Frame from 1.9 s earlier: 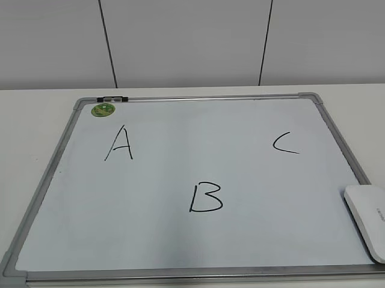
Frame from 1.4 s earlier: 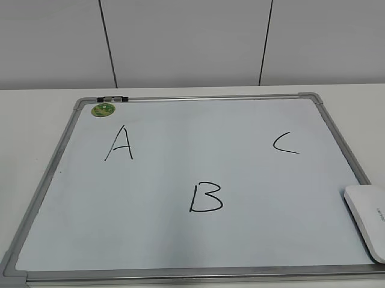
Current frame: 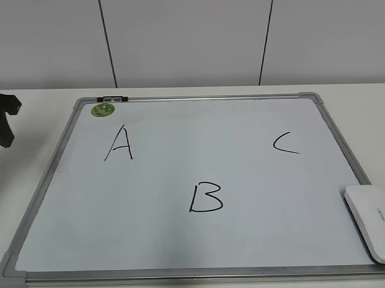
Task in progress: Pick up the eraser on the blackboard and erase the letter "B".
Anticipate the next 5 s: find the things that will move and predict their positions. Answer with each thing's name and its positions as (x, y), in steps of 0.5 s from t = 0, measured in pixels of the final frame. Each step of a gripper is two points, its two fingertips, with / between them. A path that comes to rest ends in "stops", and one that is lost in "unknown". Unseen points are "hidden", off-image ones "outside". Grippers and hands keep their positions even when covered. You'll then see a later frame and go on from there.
robot's left gripper: (41, 121)/(55, 121) (69, 128)/(81, 129) (83, 138)/(94, 139) (82, 146)/(93, 147) (80, 146)/(91, 147) (80, 151)/(91, 152) (87, 151)/(89, 151) stops

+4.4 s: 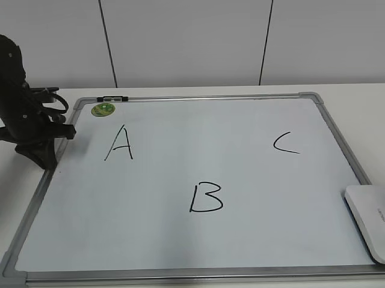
white whiteboard eraser: (377, 223) (377, 223) (377, 223) (377, 223) (377, 223) (377, 223) (372, 220) (323, 196) (270, 180) (245, 188) (224, 195)
robot's right gripper: outside outside (361, 214)/outside (356, 215)/outside (354, 225)/outside (360, 230)/outside (357, 228)/outside (303, 194)/(334, 190) (253, 183)/(281, 176) (213, 200)/(239, 189) (208, 202)/(235, 191)

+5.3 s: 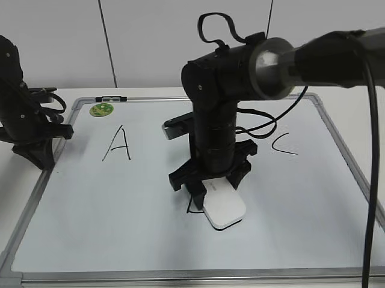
white whiteboard eraser: (217, 197) (193, 208) (213, 195) (249, 178) (314, 170) (351, 167) (358, 167) (352, 164) (344, 162) (339, 160) (338, 161)
robot's right gripper: (198, 207)/(224, 193) (170, 218)/(197, 202) (194, 202)/(222, 192) (236, 182)/(263, 172) (292, 159)/(323, 150) (338, 164)/(369, 163) (343, 168)/(374, 166) (337, 170)/(367, 168) (327, 160)/(356, 159) (325, 161)/(353, 159) (320, 168)/(354, 166)

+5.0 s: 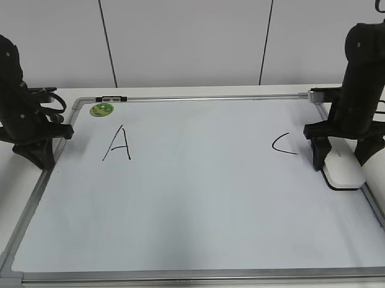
robot's left gripper: (85, 152)/(87, 152) (85, 152)/(87, 152) (76, 149)/(90, 151) (66, 133)/(84, 135) (56, 118)/(75, 120) (26, 99)/(49, 101) outside/(5, 122) outside outside outside outside
robot's right gripper: (320, 168)/(354, 166) (315, 143)/(349, 141) (321, 124)/(356, 123) (322, 124)/(354, 123) (328, 120)/(361, 120) (337, 126)/(375, 125) (324, 157)/(362, 153) (375, 209)/outside outside outside outside

